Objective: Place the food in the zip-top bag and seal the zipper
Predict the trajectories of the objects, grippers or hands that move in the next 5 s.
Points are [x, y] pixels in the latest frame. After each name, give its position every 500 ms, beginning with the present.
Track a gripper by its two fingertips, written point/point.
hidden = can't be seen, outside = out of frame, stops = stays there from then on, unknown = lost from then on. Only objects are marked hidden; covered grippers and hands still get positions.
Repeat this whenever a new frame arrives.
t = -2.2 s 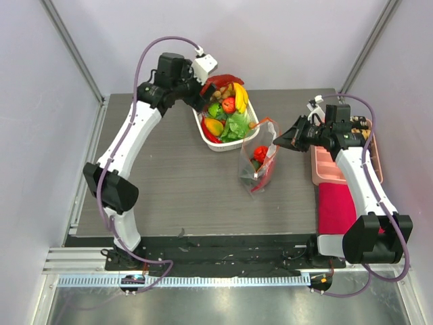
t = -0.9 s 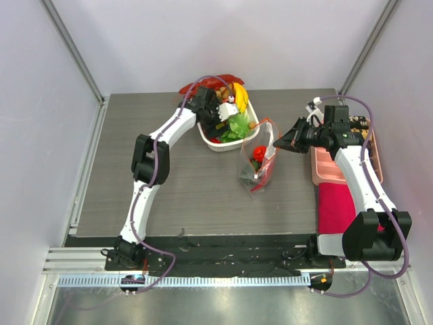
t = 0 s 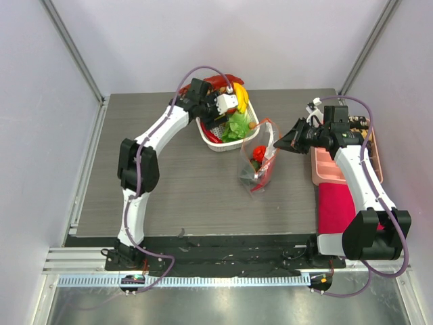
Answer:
yellow toy mango: [221, 118] [249, 100] [270, 125] [251, 149] [247, 155] stops
robot's left gripper: [213, 111]/[219, 126] [244, 96]/[251, 112] [265, 122]/[272, 136] [244, 113]/[255, 130] [224, 96]/[224, 119] [229, 102]/[225, 124] [230, 97]/[228, 116] [230, 100]/[228, 118] [229, 104]/[226, 118] [224, 97]/[222, 113] [223, 87]/[224, 103]

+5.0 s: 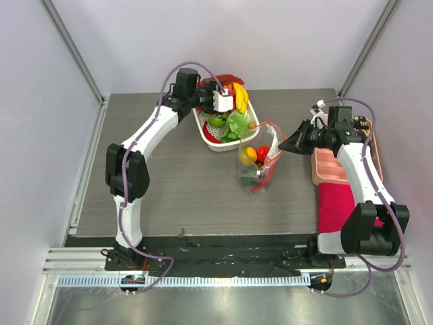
clear zip-top bag with orange zipper: [259, 157] [258, 156] [258, 157] [257, 157] [257, 158] [258, 157] [255, 158] [240, 177] [236, 186] [234, 180] [233, 183]
yellow toy mango: [248, 156] [246, 156] [246, 156] [246, 157] [246, 158] [247, 158] [246, 159] [231, 181] stops
red toy apple: [227, 101] [236, 85] [263, 113] [266, 135] hidden [255, 142] [252, 144] [222, 167] [219, 169] [214, 173] [212, 178]
robot's left gripper: [223, 88]/[223, 104] [232, 79]/[236, 96] [259, 108]/[260, 127] [264, 123]/[266, 140] [262, 126]/[265, 151] [243, 125]/[235, 152] [242, 163]/[241, 164] [248, 169]/[247, 169] [241, 174]/[241, 174] [249, 164]/[249, 164] [245, 173]/[245, 173]
robot's right gripper: [280, 147]/[280, 147] [279, 145]/[279, 145] [278, 143]/[278, 143] [278, 143]/[278, 143] [278, 142]/[278, 142] [279, 142]/[279, 142] [269, 147]/[269, 147] [241, 138]/[244, 139] [275, 136]/[289, 135] [269, 165]/[278, 156] [256, 173]/[264, 162]

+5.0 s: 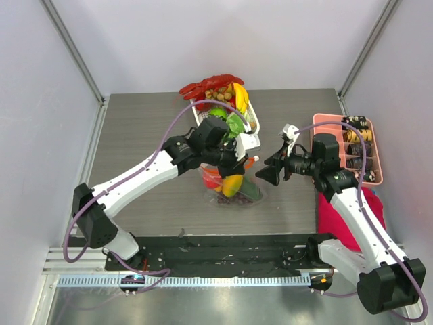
robot's left gripper: [245, 173]/[245, 173] [242, 177]/[242, 177] [240, 185]/[240, 185] [239, 184]/[239, 184] [240, 160]/[242, 178] [258, 163]/[257, 175] [257, 172]/[257, 174] [238, 164]/[238, 165] [208, 156]/[208, 158] [189, 156]/[189, 158] [187, 149]/[191, 165]
robot's right gripper: [256, 173]/[264, 162] [254, 175]/[260, 163] [250, 179]/[255, 166] [252, 176]/[252, 176] [253, 175]/[253, 175] [254, 176]/[254, 176] [256, 176]/[256, 176] [257, 174]/[257, 174] stops

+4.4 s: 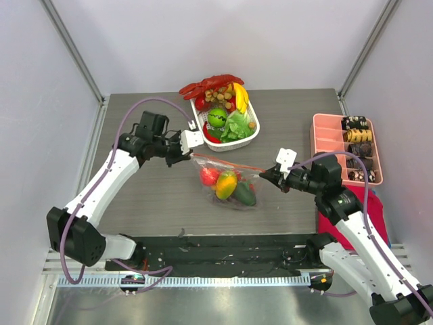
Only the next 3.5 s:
clear zip-top bag with orange zipper: [229, 181] [230, 182] [231, 183] [225, 184] [188, 173] [156, 146] [160, 149] [161, 150]
yellow toy mango: [226, 185] [227, 184] [228, 184] [224, 185] [185, 174] [154, 148] [158, 151] [160, 152]
red toy apple: [210, 176] [212, 175] [212, 175] [206, 179] [166, 170] [135, 145] hidden [145, 155]
robot's left gripper: [189, 156]/[190, 157] [186, 150]/[189, 165] [227, 143]/[227, 164] [227, 166]/[227, 166] [181, 154]/[181, 155] [138, 101]/[138, 101] [162, 166]/[163, 169] [152, 139]/[165, 159]
robot's right gripper: [260, 172]/[260, 172] [260, 173]/[260, 173] [260, 174]/[260, 174] [260, 175]/[260, 175] [253, 185]/[263, 161] [253, 180]/[264, 158] [253, 180]/[265, 159] [256, 175]/[271, 158]

